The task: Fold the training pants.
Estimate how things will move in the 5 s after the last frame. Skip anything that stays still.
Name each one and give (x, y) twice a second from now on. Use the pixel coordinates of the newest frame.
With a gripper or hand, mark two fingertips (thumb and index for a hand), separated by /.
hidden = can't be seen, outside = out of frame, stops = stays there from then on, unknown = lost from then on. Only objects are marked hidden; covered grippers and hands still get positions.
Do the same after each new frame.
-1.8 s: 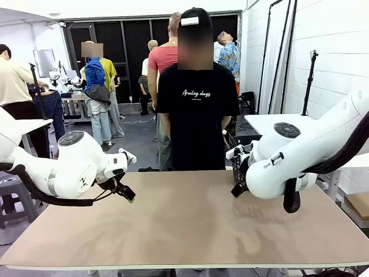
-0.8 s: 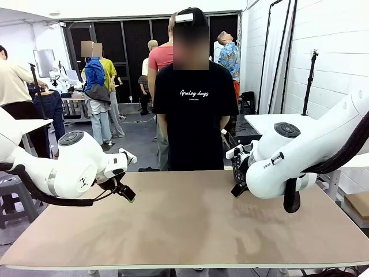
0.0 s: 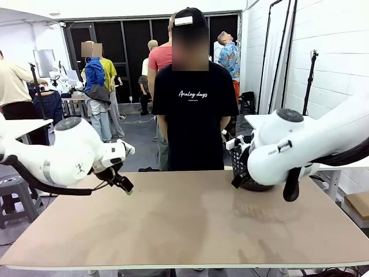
gray training pants: (257, 163) (257, 163) (257, 163) (257, 163) (257, 163) (257, 163) (257, 161) (259, 155) (257, 132) (237, 91) (204, 72)
hand on the left: outside outside (174, 166)/(171, 170) (194, 168)/(191, 173) (218, 163)/(215, 168) (241, 157)/(240, 163) (259, 150)/(259, 157) (258, 138)/(258, 144) (250, 107)/(250, 113) (218, 48)/(219, 52) (178, 14)/(179, 12)
robot's left gripper: (130, 193)/(114, 185) (127, 174)/(111, 166) (128, 161)/(110, 152) stops
robot's right gripper: (251, 178)/(235, 189) (255, 159)/(239, 169) (257, 142)/(241, 153) stops

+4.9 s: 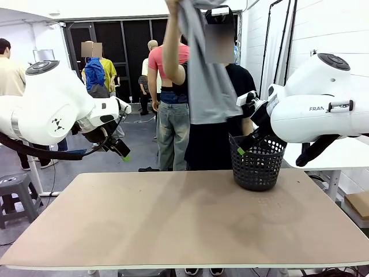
gray training pants: (207, 66) (191, 96) (184, 117) (192, 125) (196, 131) (195, 130) (194, 142) (194, 160) (188, 148) (182, 136) (182, 126)
hand on the left: (179, 1)/(180, 0) (176, 64)/(174, 61) (174, 106)/(171, 103) (171, 115)/(172, 120) (196, 118)/(201, 121) (192, 121)/(195, 124) (182, 125)/(183, 130) (168, 128)/(168, 135) (160, 104)/(162, 114) (152, 81)/(155, 92) (148, 64)/(153, 71)
hand on the right: outside outside (204, 95)/(198, 99) (201, 87)/(197, 88) (190, 85)/(186, 87) (195, 82)/(190, 85) (208, 97)/(203, 102) (223, 123)/(219, 131) (223, 102)/(219, 111) (223, 81)/(218, 91) (222, 64)/(216, 75)

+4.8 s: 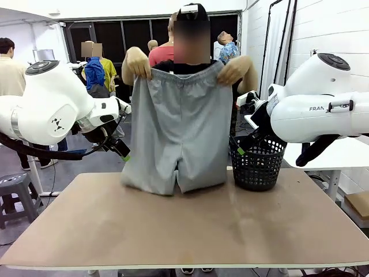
gray training pants: (179, 129) (187, 121) (193, 121) (196, 125) (199, 124) (196, 125) (193, 122) (189, 119) (187, 119) (187, 122) (189, 125)
hand on the left: (147, 68)/(151, 79) (150, 59)/(156, 58) (162, 58)/(166, 58) (180, 64)/(187, 69) (175, 79)/(184, 89) (184, 74)/(193, 80) (186, 66)/(194, 71) (182, 62)/(189, 68) (182, 62)/(190, 68) (180, 69)/(186, 76) (173, 79)/(176, 88)
hand on the right: (223, 68)/(218, 78) (221, 58)/(214, 69) (215, 58)/(208, 71) (206, 63)/(199, 77) (207, 63)/(199, 73) (202, 66)/(195, 74) (208, 111)/(203, 118) (213, 140)/(210, 150) (214, 140)/(215, 151) (209, 115)/(208, 124) (200, 78)/(191, 85)

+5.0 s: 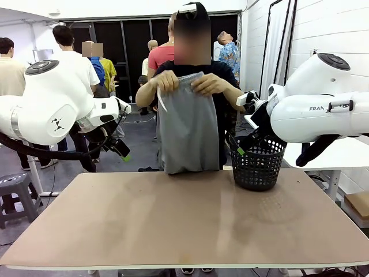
gray training pants: (189, 125) (185, 125) (184, 129) (179, 124) (178, 122) (180, 124) (181, 127) (181, 129) (183, 130) stops
hand on the left: (173, 79)/(176, 88) (172, 78)/(175, 89) (179, 84)/(182, 93) (179, 76)/(181, 86) (181, 71)/(180, 85) (185, 73)/(181, 88) (188, 79)/(184, 95) (189, 84)/(184, 100) (191, 86)/(187, 102) (193, 88)/(189, 104) (193, 89)/(189, 105)
hand on the right: (200, 78)/(191, 85) (200, 79)/(191, 86) (194, 85)/(185, 91) (217, 130)/(216, 137) outside outside outside outside outside outside outside
robot's left gripper: (127, 159)/(110, 149) (127, 159)/(110, 149) (127, 159)/(110, 149) (127, 159)/(110, 149) (127, 159)/(110, 149) (127, 159)/(110, 149) (127, 159)/(110, 149) (121, 163)/(107, 150) (106, 165)/(104, 146) (109, 170)/(111, 151) (111, 168)/(113, 149)
robot's right gripper: (256, 141)/(240, 152) (256, 141)/(240, 152) (256, 141)/(240, 152) (256, 141)/(240, 152) (256, 141)/(240, 152) (256, 141)/(240, 152) (256, 141)/(240, 152) (256, 141)/(244, 155) (254, 138)/(252, 157) (249, 149)/(252, 167) (248, 146)/(250, 164)

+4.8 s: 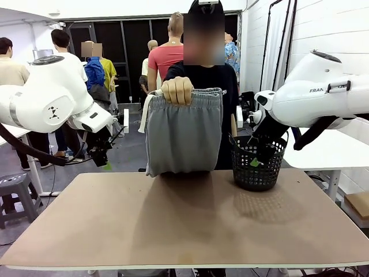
hand on the left: (193, 88)/(189, 105) (194, 90)/(189, 106) (195, 91)/(190, 106) (197, 91)/(194, 105) (200, 91)/(197, 105) stops
robot's left gripper: (109, 168)/(111, 149) (116, 170)/(120, 151) (128, 166)/(132, 146) (140, 164)/(142, 145) (147, 161)/(148, 141) (157, 153)/(157, 133) (160, 153)/(160, 134) (163, 149)/(162, 132) (173, 145)/(171, 128) (176, 140)/(176, 123) (178, 135)/(177, 120)
robot's right gripper: (250, 146)/(252, 165) (241, 146)/(242, 165) (233, 143)/(232, 162) (224, 142)/(224, 160) (221, 140)/(222, 159) (216, 140)/(217, 158) (214, 135)/(215, 153) (213, 130)/(212, 148) (210, 127)/(211, 144) (206, 123)/(208, 140) (204, 118)/(208, 136)

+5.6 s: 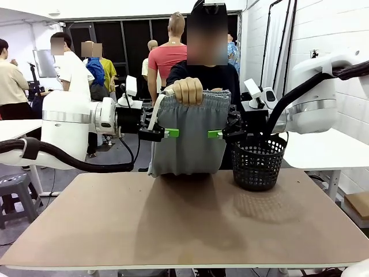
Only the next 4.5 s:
hand on the left: (202, 91)/(199, 104) (200, 92)/(198, 106) (199, 96)/(197, 110) (199, 97)/(199, 111) (199, 96)/(198, 108) (194, 91)/(187, 91) outside outside outside outside
robot's left gripper: (179, 133)/(179, 116) (180, 129)/(180, 119) (181, 127)/(181, 125) (183, 130)/(183, 129) stops
robot's right gripper: (203, 117)/(207, 134) (199, 120)/(202, 130) (200, 124)/(200, 126) stops

